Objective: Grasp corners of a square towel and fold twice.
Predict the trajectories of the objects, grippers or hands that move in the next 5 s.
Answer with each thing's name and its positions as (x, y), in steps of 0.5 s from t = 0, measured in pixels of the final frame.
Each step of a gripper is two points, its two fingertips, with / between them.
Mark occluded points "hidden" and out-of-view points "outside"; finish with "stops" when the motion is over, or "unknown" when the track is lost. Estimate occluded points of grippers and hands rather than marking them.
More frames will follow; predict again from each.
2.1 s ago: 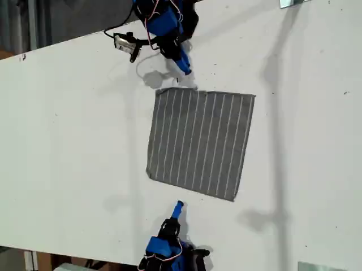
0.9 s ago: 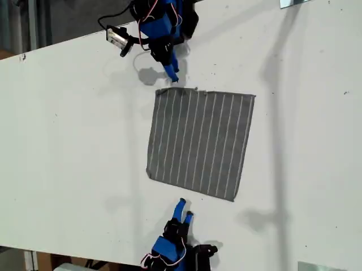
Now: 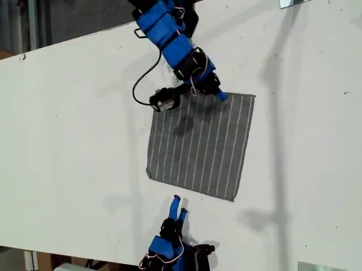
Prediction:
right gripper: (225, 99)/(218, 90) (262, 98)/(252, 91) (260, 100)/(251, 93) (256, 103)/(247, 96) (253, 105)/(245, 97) (249, 102)/(246, 99) (248, 102)/(245, 99) (248, 102)/(245, 99) (248, 102)/(245, 99) (244, 101)/(242, 99) (238, 100)/(236, 97)
left gripper: (177, 196)/(184, 210) (179, 197)/(183, 209) (179, 197)/(183, 209) (179, 198)/(182, 209) (179, 198)/(183, 209) (184, 198)/(188, 210) (203, 197)/(203, 212) (228, 186)/(226, 202) (236, 185)/(234, 195) (235, 188)/(233, 192) (229, 186)/(228, 189)

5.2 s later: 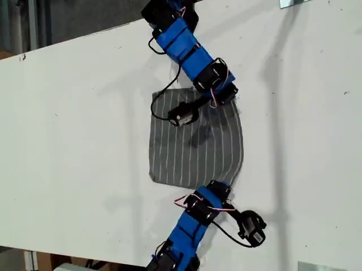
gray striped towel: (196, 138) (185, 139) (174, 139) (171, 136) (169, 133) (169, 133) (169, 133) (169, 133) (169, 136) (170, 141) (171, 145)
right gripper: (235, 99)/(233, 96) (211, 100)/(210, 96) (188, 100)/(188, 97) (175, 96)/(176, 92) (162, 91)/(164, 88) (169, 94)/(169, 85) (177, 97)/(175, 83) (174, 95)/(172, 76) (175, 98)/(172, 78) (180, 105)/(176, 86) (181, 108)/(177, 89)
left gripper: (227, 185)/(226, 188) (199, 189)/(199, 192) (171, 194)/(172, 196) (164, 187)/(165, 191) (157, 181)/(157, 185) (161, 179)/(160, 187) (165, 178)/(164, 189) (165, 187)/(165, 199) (168, 196)/(169, 207) (171, 205)/(173, 214) (172, 209)/(176, 217)

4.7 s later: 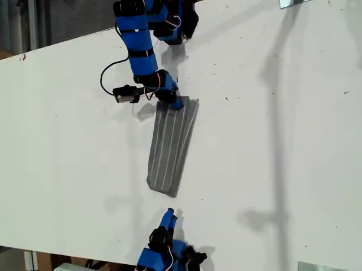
gray striped towel: (171, 144) (172, 146) (172, 146) (172, 147) (171, 140) (170, 126) (168, 112) (167, 112) (165, 117) (163, 122) (162, 125)
right gripper: (181, 107)/(177, 89) (181, 108)/(177, 90) (185, 111)/(181, 92) (185, 113)/(183, 101) (182, 106)/(182, 98) (176, 91)/(177, 85) (171, 77)/(172, 71) (165, 85)/(165, 80) (158, 102)/(159, 97) (152, 118)/(152, 114) (147, 138)/(144, 121)
left gripper: (171, 209)/(175, 217) (173, 208)/(177, 216) (174, 208)/(178, 216) (174, 208)/(178, 216) (175, 207)/(179, 215) (178, 206)/(181, 213) (180, 204)/(183, 212) (180, 203)/(183, 211) stops

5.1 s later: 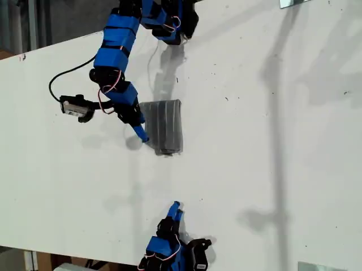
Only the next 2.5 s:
right gripper: (147, 141)/(143, 121) (160, 109)/(162, 89) (168, 95)/(172, 78) (174, 85)/(178, 72) (178, 80)/(182, 69) (178, 80)/(182, 69)

